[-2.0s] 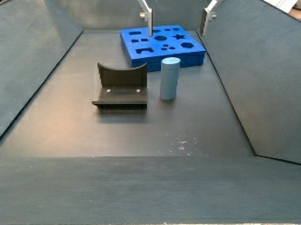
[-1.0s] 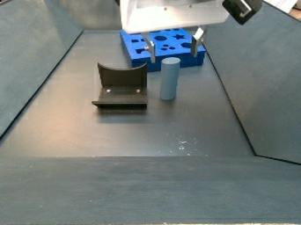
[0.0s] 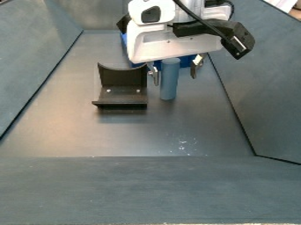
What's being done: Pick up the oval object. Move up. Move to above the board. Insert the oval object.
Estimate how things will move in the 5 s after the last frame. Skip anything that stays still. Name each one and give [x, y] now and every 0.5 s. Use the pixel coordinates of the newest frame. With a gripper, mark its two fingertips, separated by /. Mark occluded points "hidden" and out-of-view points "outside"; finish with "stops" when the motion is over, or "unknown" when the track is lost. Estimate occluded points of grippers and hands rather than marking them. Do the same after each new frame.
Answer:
light blue oval peg: [169, 78] [169, 78] [176, 77] [175, 76] [175, 76] [174, 74] [173, 71] [177, 51] [180, 33] [184, 15] hidden
gripper: [159, 83]/[190, 77] [159, 84]/[191, 77] [169, 83]/[183, 80] [170, 81]/[183, 78] [169, 80]/[183, 76] [168, 80]/[181, 77] [166, 77]/[180, 75] [169, 61]/[183, 58] [170, 44]/[187, 43] [175, 14]/[194, 14] outside

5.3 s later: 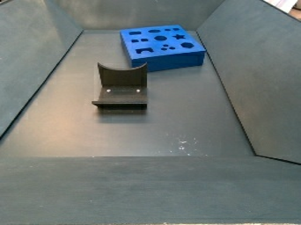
light blue oval peg: hidden hidden hidden hidden hidden [153, 0] [154, 1] [154, 7] [154, 13] [154, 16] [155, 18]
gripper: outside outside outside outside outside outside outside [149, 4]/[160, 3] [148, 15]/[159, 15] [150, 18]/[161, 18] [147, 19]/[157, 19]

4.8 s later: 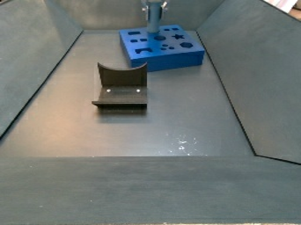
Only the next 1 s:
light blue oval peg: [154, 17] [156, 21] [158, 24]
gripper: [148, 19]/[159, 19] [149, 23]/[159, 23] [154, 28]/[164, 28]

